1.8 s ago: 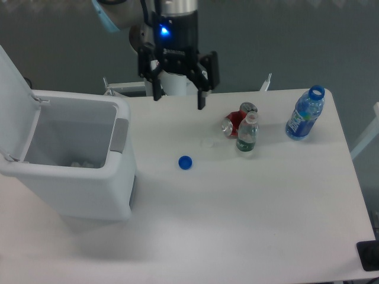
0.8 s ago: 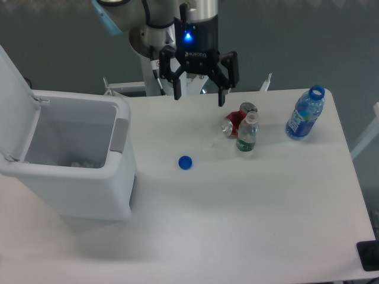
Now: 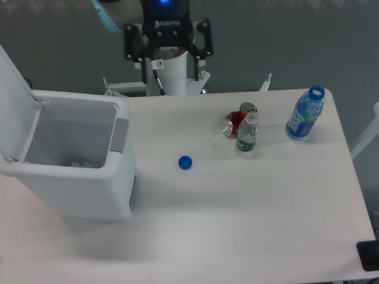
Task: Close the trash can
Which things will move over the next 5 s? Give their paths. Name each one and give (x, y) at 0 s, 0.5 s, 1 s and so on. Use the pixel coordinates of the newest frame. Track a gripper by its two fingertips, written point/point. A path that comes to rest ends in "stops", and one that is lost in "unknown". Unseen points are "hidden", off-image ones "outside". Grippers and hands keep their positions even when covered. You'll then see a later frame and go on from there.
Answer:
gripper: (192, 79)/(145, 81) (144, 68)/(92, 63) (91, 62)/(36, 46) (36, 51)/outside outside outside outside outside outside outside outside

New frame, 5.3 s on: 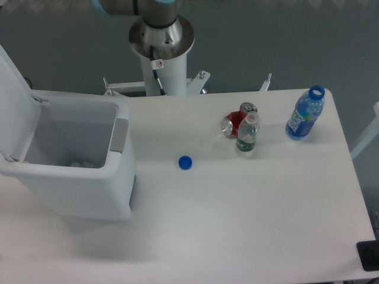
white trash can lid: (9, 103) (9, 103) (13, 104) (23, 106) (33, 111) (43, 118) (46, 121) (49, 124) (54, 126) (56, 127) (57, 127)
gripper: outside outside outside outside outside (21, 105)/(8, 98) (44, 108)/(30, 102) (60, 111)/(46, 105) (79, 115)/(65, 111) (88, 117)/(80, 115) (92, 119)/(85, 118)

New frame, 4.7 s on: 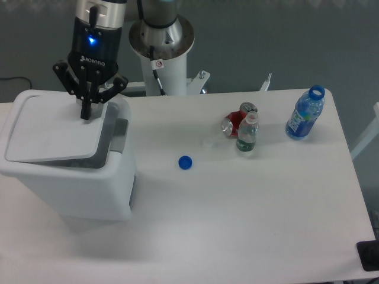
white trash can lid: (56, 127) (57, 128) (58, 128) (59, 129) (59, 129) (59, 130) (59, 130) (58, 129) (55, 126) (37, 118) (8, 104)
gripper: (88, 117)/(82, 116) (94, 120)/(88, 119) (100, 122)/(94, 121) (109, 124)/(102, 122) (108, 124)/(101, 123) (115, 128)/(109, 127) (115, 128)/(108, 127) (115, 129)/(109, 127) (119, 128)/(113, 127) (119, 124)/(112, 122) (113, 110)/(105, 109)

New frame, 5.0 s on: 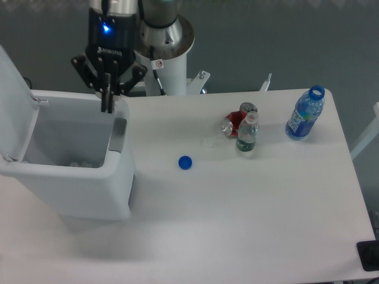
gripper: (113, 110)/(105, 109) (81, 77)/(48, 66) (50, 47)/outside (4, 35)/outside (35, 49)/outside (52, 60)/(7, 31) (52, 54)/(4, 25) (22, 43)/outside outside outside outside

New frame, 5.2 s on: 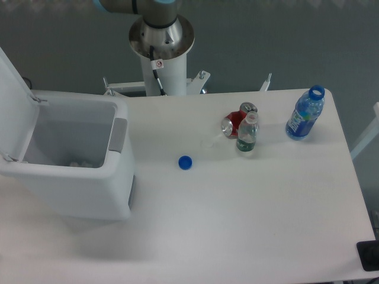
white trash can lid: (8, 104) (8, 104) (8, 104) (8, 104) (11, 104) (19, 106) (31, 109) (42, 117) (53, 125) (57, 128) (58, 128)
gripper: outside outside outside outside outside outside outside (24, 121)/outside (53, 130)/(12, 109) (58, 132)/(34, 121) (65, 131)/(52, 126)

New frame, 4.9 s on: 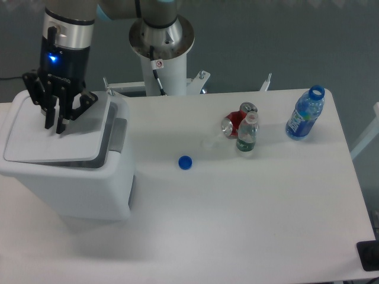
gripper: (63, 131)/(48, 125) (68, 132)/(64, 130) (83, 132)/(78, 130) (95, 132)/(90, 130) (103, 133)/(98, 132) (102, 134)/(97, 133) (102, 136)/(98, 135) (103, 137)/(98, 135) (104, 139)/(99, 137) (119, 129)/(81, 118) (144, 113)/(100, 103)

